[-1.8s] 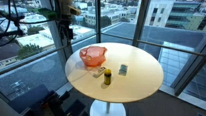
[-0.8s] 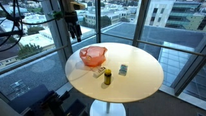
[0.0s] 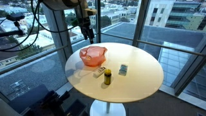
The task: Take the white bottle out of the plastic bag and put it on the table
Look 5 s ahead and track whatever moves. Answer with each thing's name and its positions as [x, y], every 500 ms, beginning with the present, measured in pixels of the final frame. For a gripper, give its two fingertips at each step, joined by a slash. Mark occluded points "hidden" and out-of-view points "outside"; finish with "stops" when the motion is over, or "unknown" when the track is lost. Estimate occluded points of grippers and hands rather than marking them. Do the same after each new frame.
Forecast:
gripper: [92, 44]/[87, 40] [95, 46]/[90, 43] [95, 46]/[90, 43] [97, 47]/[91, 44] [99, 51]/[93, 48] [99, 53]/[93, 50] [96, 55]/[89, 53] [95, 56]/[87, 54] [95, 56]/[87, 54] [94, 57]/[86, 55] [93, 59]/[85, 57]

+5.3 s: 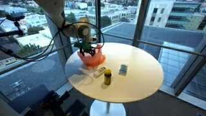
white bottle: [89, 59] [89, 59] [90, 58] [90, 58] [91, 56] [92, 52] [91, 50] [89, 50] [87, 54] [85, 59] [84, 62]
gripper: [92, 59]/[84, 57] [92, 61]/[84, 59] [92, 61]/[85, 60] [92, 62]/[87, 61] [93, 58]/[88, 57] [94, 54]/[89, 53] [94, 51]/[88, 50] [92, 52]/[86, 51] [89, 55]/[83, 53] [88, 61]/[82, 59] [84, 66]/[79, 64]

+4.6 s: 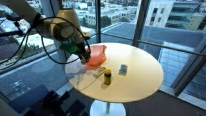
white bottle: [85, 60] [84, 62] [84, 65] [86, 67] [89, 69] [94, 69] [99, 71] [101, 73] [102, 74] [103, 75] [103, 76]
white remote control: [99, 72] [99, 72] [99, 72] [99, 72] [99, 72] [100, 72] [101, 73] [104, 73] [105, 73] [106, 74] [108, 74]
gripper: [87, 62]/[82, 60] [84, 67]/[78, 64] [85, 68]/[80, 64] [86, 72]/[81, 67] [89, 72]/[85, 67] [93, 72]/[88, 68] [97, 73]/[92, 69] [99, 75]/[95, 70] [101, 77]/[97, 72] [103, 78]/[98, 73] [101, 78]/[96, 73]

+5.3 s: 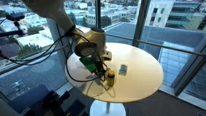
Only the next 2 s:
white bottle: [102, 75] [101, 74] [99, 73] stops
gripper: [100, 77]/[95, 72] [100, 77]/[94, 71] [99, 73]/[93, 66] [98, 62]/[91, 56] [90, 53]/[83, 48]

